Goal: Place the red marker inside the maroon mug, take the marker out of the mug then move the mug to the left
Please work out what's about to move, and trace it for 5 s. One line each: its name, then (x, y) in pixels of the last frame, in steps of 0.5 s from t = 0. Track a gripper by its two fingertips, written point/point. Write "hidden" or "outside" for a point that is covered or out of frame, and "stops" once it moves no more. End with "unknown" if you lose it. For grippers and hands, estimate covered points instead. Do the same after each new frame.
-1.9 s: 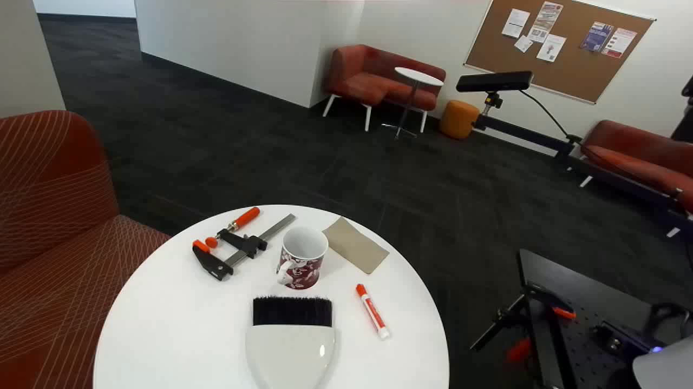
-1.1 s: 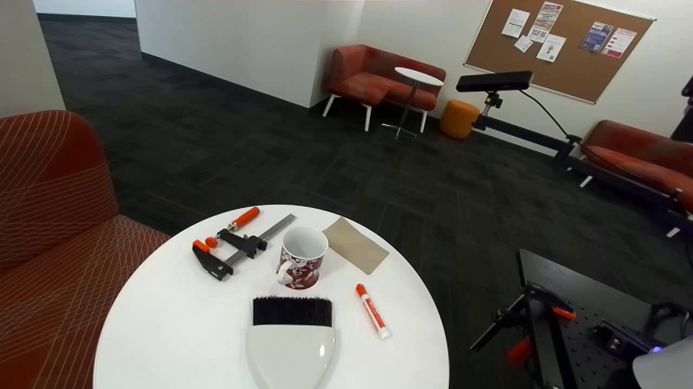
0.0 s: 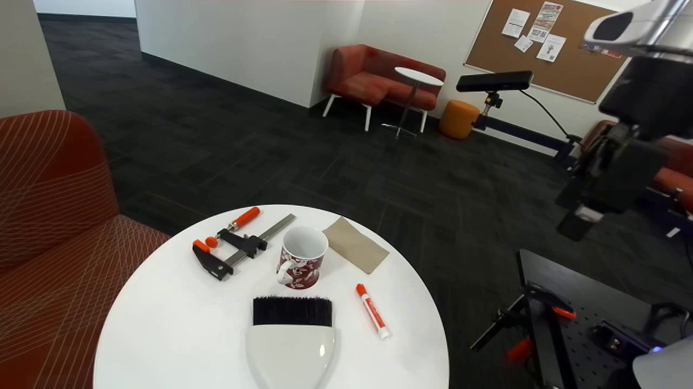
gripper: (563, 206)/(568, 233) (488, 229)/(469, 249) (453, 245)/(427, 264) (453, 245)/(427, 265) (433, 254)/(402, 270) (406, 264)/(371, 276) (388, 285)/(352, 296) (380, 290)/(344, 300) (374, 294)/(347, 300) (365, 297)/(357, 298) (365, 296)/(357, 298)

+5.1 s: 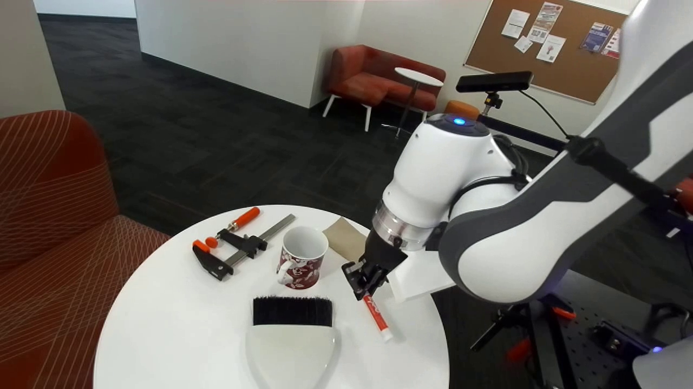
red marker: (375, 312) (368, 273) (344, 236) (329, 225) (314, 217) (308, 232) (305, 245) (302, 249) hidden (300, 253) (300, 253)
gripper: (366, 292)/(358, 295) (358, 247)/(350, 249) (335, 211)/(326, 212) (319, 187)/(309, 187) (312, 187)/(303, 187) (311, 196)/(302, 196) (310, 202)/(301, 201) (316, 206)/(293, 204) (331, 192)/(288, 190) (343, 178)/(301, 183) (351, 174)/(313, 187)

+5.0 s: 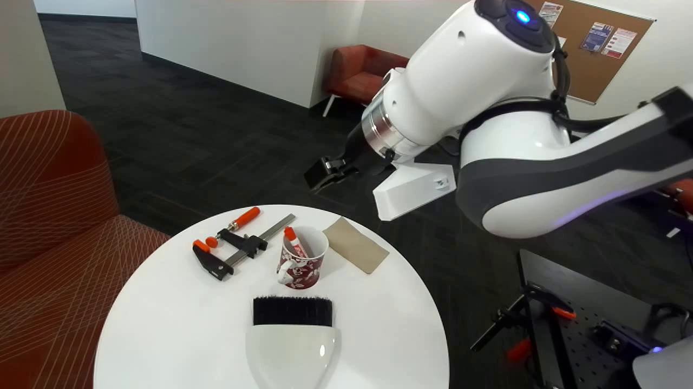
gripper: (351, 174)/(313, 187) (361, 206)/(327, 232) (373, 229)/(345, 261) (372, 229)/(346, 260) (353, 229)/(327, 257) (341, 228)/(313, 255) (338, 229)/(313, 253) (325, 233)/(309, 247) (315, 235)/(304, 245) (308, 238)/(297, 247) (302, 239)/(291, 248)

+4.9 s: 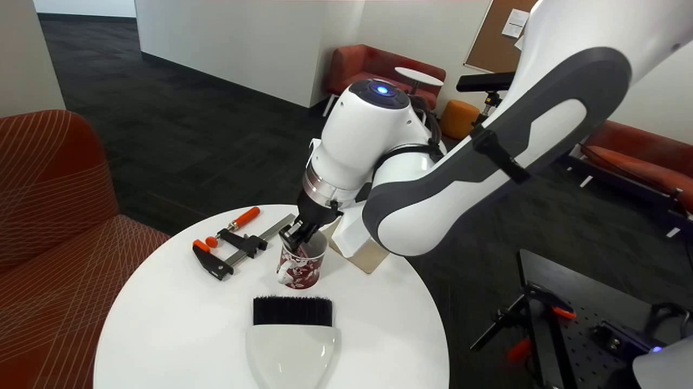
red marker: (300, 253) (299, 253) (301, 246) (315, 215) (342, 210) (372, 244) (391, 277) (391, 300) (385, 310) (380, 312) (379, 309)
gripper: (303, 239)/(292, 248) (297, 240)/(291, 245) (298, 234)/(292, 238) (314, 203)/(308, 206) (345, 190)/(340, 193) (379, 222)/(373, 225) (390, 269)/(384, 274) (391, 284)/(386, 289) (377, 294)/(372, 299) (373, 294)/(362, 302) (380, 268)/(352, 286)

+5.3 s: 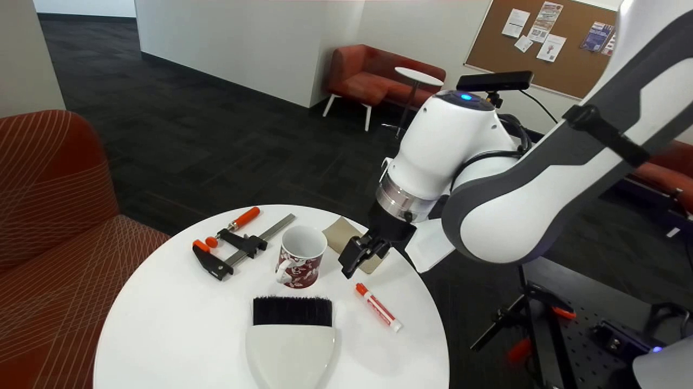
maroon and white floral mug: (301, 258) (301, 258) (301, 258) (301, 258) (301, 258) (301, 258) (301, 258) (298, 257) (294, 256) (301, 252) (333, 251)
gripper: (377, 255)/(348, 273) (361, 227)/(331, 248) (333, 215)/(295, 233) (317, 220)/(275, 238) (299, 229)/(256, 246) (294, 240)/(252, 255) (291, 249)/(258, 261) (280, 253)/(272, 256) (278, 254)/(273, 255) (285, 250)/(280, 252) (317, 245)/(313, 247)

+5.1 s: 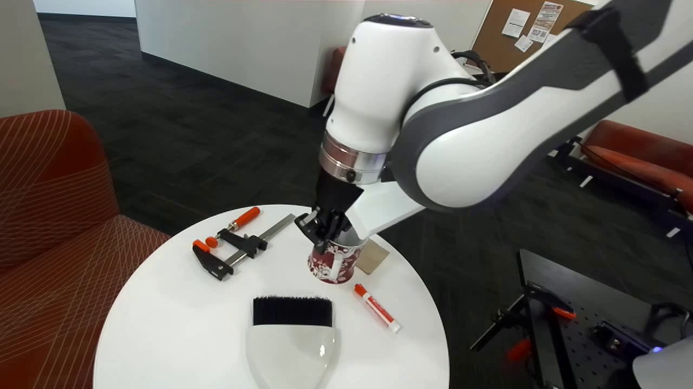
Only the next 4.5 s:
maroon and white floral mug: (338, 251) (383, 292) (410, 332) (408, 346) (395, 349) (377, 346) (369, 351) stops
gripper: (324, 248)/(320, 250) (372, 291)/(369, 294) (403, 343)/(401, 349) (404, 357)/(403, 363) (388, 361)/(387, 367) (369, 357)/(368, 363) (363, 364)/(361, 371) (361, 366)/(360, 372) (361, 357)/(356, 383) (362, 325)/(349, 384)

